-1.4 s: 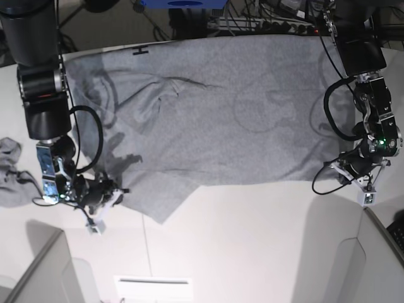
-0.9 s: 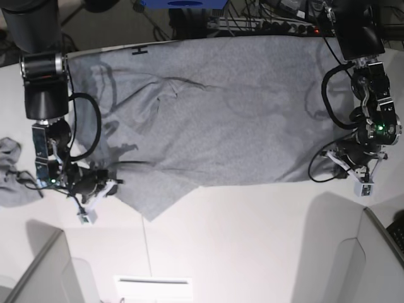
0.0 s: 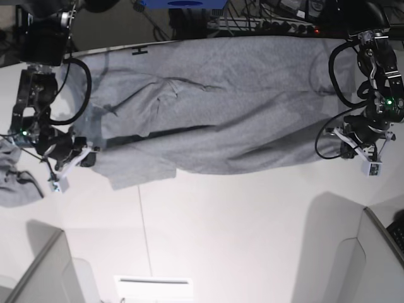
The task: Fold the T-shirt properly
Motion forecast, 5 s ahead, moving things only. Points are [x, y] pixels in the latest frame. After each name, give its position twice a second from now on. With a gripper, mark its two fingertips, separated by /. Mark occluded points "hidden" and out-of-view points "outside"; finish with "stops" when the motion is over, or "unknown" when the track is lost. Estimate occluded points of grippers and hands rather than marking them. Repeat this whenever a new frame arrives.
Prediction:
grey T-shirt with black lettering: [208, 107] [210, 102] [212, 97] [213, 92] [213, 88] [212, 84] [211, 81] [210, 79] [210, 77] [210, 80] [211, 90]
robot's left gripper: [343, 153]/[342, 153] [361, 156]/[360, 156] [368, 147]/[367, 147] [369, 143]/[368, 143] [367, 136]/[366, 136] [371, 122]/[370, 122] [381, 106]/[380, 106] [377, 81]/[376, 81] [370, 67]/[369, 67] [380, 63]/[361, 56] [358, 71]/[358, 71]
robot's right gripper: [90, 167]/[89, 167] [90, 159]/[90, 159] [95, 155]/[95, 155] [87, 144]/[87, 144] [83, 133]/[83, 133] [85, 118]/[84, 118] [90, 103]/[90, 103] [94, 95]/[94, 95] [96, 88]/[95, 88] [110, 85]/[96, 82] [113, 106]/[113, 106]

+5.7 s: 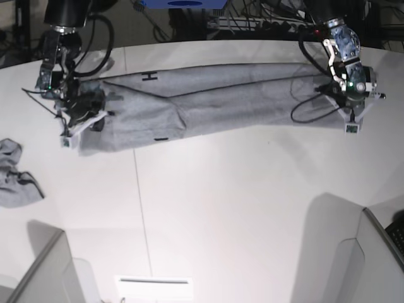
grey T-shirt with black lettering: [211, 104] [210, 104] [210, 104] [210, 104] [217, 106] [229, 108] [218, 108] [213, 108] [207, 107] [202, 105] [199, 105]
robot's left gripper: [337, 105]/[336, 105] [355, 146]/[355, 146] [373, 122]/[343, 125] [349, 116]/[323, 118] [345, 119]/[344, 119] [355, 118]/[354, 118] [302, 119]/[300, 118] [267, 117]/[266, 116] [244, 127]/[242, 126] [228, 116]/[227, 116] [236, 121]/[218, 116]
robot's right gripper: [93, 129]/[93, 129] [87, 145]/[87, 145] [101, 138]/[100, 138] [116, 135]/[116, 135] [114, 132]/[114, 132] [114, 128]/[114, 128] [102, 129]/[102, 129] [102, 130]/[102, 130] [102, 130]/[102, 130] [102, 130]/[102, 130] [104, 127]/[104, 127]

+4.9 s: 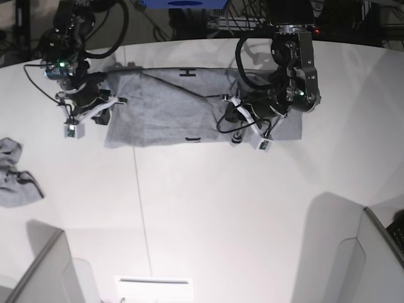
grey T-shirt with black lettering: [202, 105] [187, 101] [177, 95] [178, 101] [200, 110] [227, 119] [227, 119] [227, 119] [223, 123] [213, 134] [216, 139]
robot's left gripper: [232, 119]/[223, 117] [199, 112]/[176, 97] [225, 105]/[224, 104] [247, 115]/[246, 115] [288, 135]/[288, 135] [328, 140]/[328, 140] [385, 104]/[385, 104] [352, 120]/[352, 120] [309, 130]/[308, 129] [286, 142]/[286, 142] [285, 144]/[284, 144]
robot's right gripper: [104, 127]/[104, 127] [104, 130]/[104, 130] [87, 132]/[87, 132] [80, 130]/[69, 121] [96, 113]/[84, 102] [131, 125]/[116, 116] [154, 130]/[138, 122] [170, 125]/[155, 118] [144, 130]/[142, 129] [137, 154]/[135, 154] [193, 161]/[191, 160]

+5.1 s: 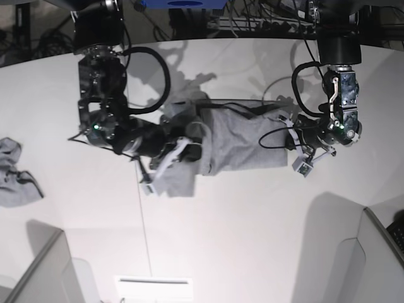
grey T-shirt with black lettering: [220, 139] [239, 138] [246, 138] [247, 139] [247, 139] [248, 139] [248, 138] [251, 137] [254, 136] stops
robot's left gripper: [285, 144]/[284, 144] [295, 140]/[294, 140] [300, 132]/[300, 132] [343, 115]/[343, 115] [392, 93]/[391, 93] [390, 93]/[390, 93] [390, 93]/[390, 93] [390, 93]/[390, 93] [391, 98]/[390, 98] [389, 97]/[389, 97] [356, 120]/[353, 120]
robot's right gripper: [204, 158]/[201, 157] [253, 149]/[250, 149] [266, 147]/[264, 148] [273, 146]/[271, 146] [272, 160]/[270, 160] [267, 156]/[265, 156] [285, 146]/[255, 151] [299, 151]/[269, 159] [322, 124]/[294, 137] [321, 141]/[292, 154] [211, 165]/[211, 165]

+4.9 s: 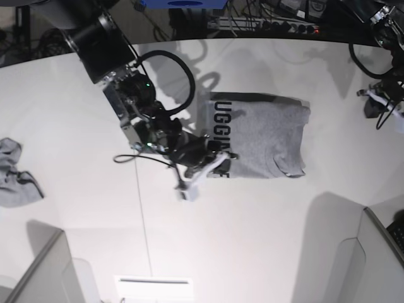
grey T-shirt with black lettering: [255, 136] [255, 136] [255, 136] [253, 134] [240, 129] [215, 117] [199, 109] [192, 110] [198, 117] [194, 112] [193, 111]
robot's left gripper: [360, 119]/[360, 119] [319, 141]/[293, 137] [281, 154]/[256, 151] [278, 142]/[274, 142] [254, 140]/[252, 139] [226, 138]/[225, 136] [214, 138]/[213, 135] [196, 138]/[196, 135] [201, 140]/[202, 137] [185, 135]/[186, 132] [185, 135]/[186, 132]
robot's right gripper: [217, 169]/[217, 169] [166, 160]/[166, 160] [163, 155]/[163, 155] [134, 155]/[134, 155] [94, 141]/[94, 141] [62, 120]/[62, 120] [56, 97]/[56, 97] [57, 84]/[57, 84] [61, 80]/[61, 80] [62, 83]/[62, 83] [63, 85]/[63, 85]

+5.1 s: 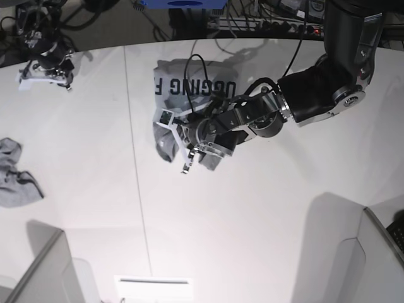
grey T-shirt with black lettering: [193, 112] [194, 125] stops
robot's left gripper: [189, 139]/[190, 136] [180, 163]/[190, 139] [190, 223]/[184, 186] [240, 170]/[240, 170] [234, 107]/[234, 107] [249, 56]/[249, 56] [243, 11]/[243, 11] [250, 3]/[250, 3] outside outside [267, 11]/[267, 11]
robot's right gripper: [63, 87]/[63, 87] [63, 88]/[63, 88] [72, 90]/[72, 90] [78, 95]/[78, 95] [73, 88]/[73, 88] [64, 37]/[64, 37] [84, 10]/[84, 10] outside outside outside [129, 7]/[129, 7]

